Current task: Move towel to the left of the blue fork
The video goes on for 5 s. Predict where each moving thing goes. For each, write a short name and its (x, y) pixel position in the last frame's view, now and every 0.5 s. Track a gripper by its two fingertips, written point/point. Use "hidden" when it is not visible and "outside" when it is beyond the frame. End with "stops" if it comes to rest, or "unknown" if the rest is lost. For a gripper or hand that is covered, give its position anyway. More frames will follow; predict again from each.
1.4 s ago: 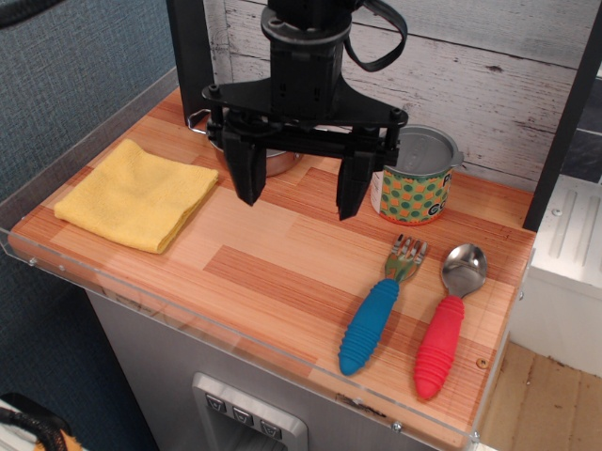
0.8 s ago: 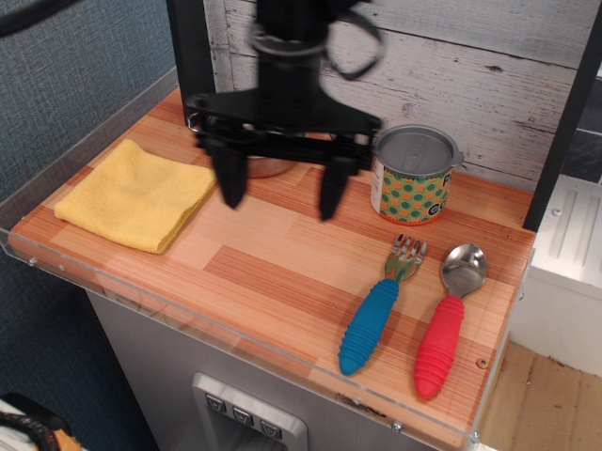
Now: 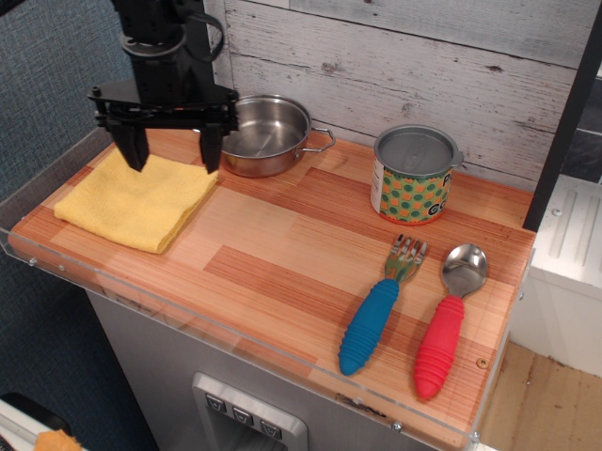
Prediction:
folded yellow towel: (137, 196) (137, 196) (137, 196) (140, 199) (159, 207) (202, 223) (238, 241) (252, 247) (263, 250) stops
black robot gripper: (138, 171)/(211, 173) (136, 182)/(183, 183) (134, 194)/(156, 194) (136, 201)/(148, 201) (156, 209)/(168, 209) (199, 223)/(211, 223) (233, 237)/(245, 237) (247, 243)/(260, 243) (258, 241)/(271, 241) (227, 229)/(277, 227) (201, 191)/(272, 185)

